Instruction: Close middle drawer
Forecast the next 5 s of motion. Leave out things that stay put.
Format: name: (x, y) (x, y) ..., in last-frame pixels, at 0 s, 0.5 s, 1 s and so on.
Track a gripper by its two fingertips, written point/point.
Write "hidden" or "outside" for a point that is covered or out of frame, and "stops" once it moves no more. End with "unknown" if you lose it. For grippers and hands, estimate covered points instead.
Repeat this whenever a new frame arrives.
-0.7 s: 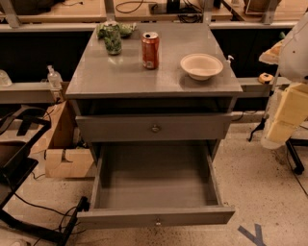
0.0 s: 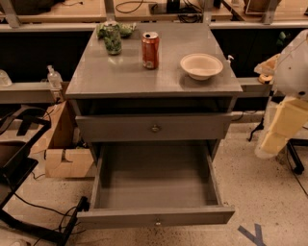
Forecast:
gray wooden drawer with knob: (156, 185) (156, 185) (156, 185) (156, 185) (156, 185) (156, 185) (156, 185) (156, 185) (156, 183) (155, 180) (155, 177)
robot gripper: (255, 70)/(261, 155) (239, 113)/(241, 189) (223, 157)/(220, 223) (213, 184)/(204, 244) (212, 184)/(200, 244) (198, 214)/(193, 243) (191, 229)/(189, 240) (188, 231)/(188, 234) (188, 222)/(188, 225) (187, 215)/(187, 217) (184, 209)/(184, 212)

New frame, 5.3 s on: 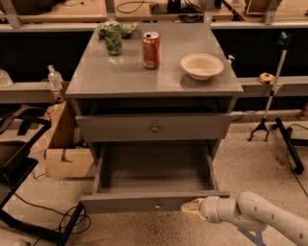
gray wooden drawer with knob: (155, 174) (155, 170) (155, 166) (155, 164) (155, 164) (155, 163) (155, 159) (155, 158) (154, 156) (155, 153) (155, 147)
robot gripper: (182, 206)/(182, 209) (182, 203)/(182, 205) (179, 196)/(179, 199) (176, 192)/(176, 195) (173, 194)/(173, 197) (171, 188)/(171, 190) (171, 180)/(171, 183) (171, 180)/(172, 183) (173, 177)/(173, 179) (173, 173)/(173, 175) (173, 167)/(174, 169)

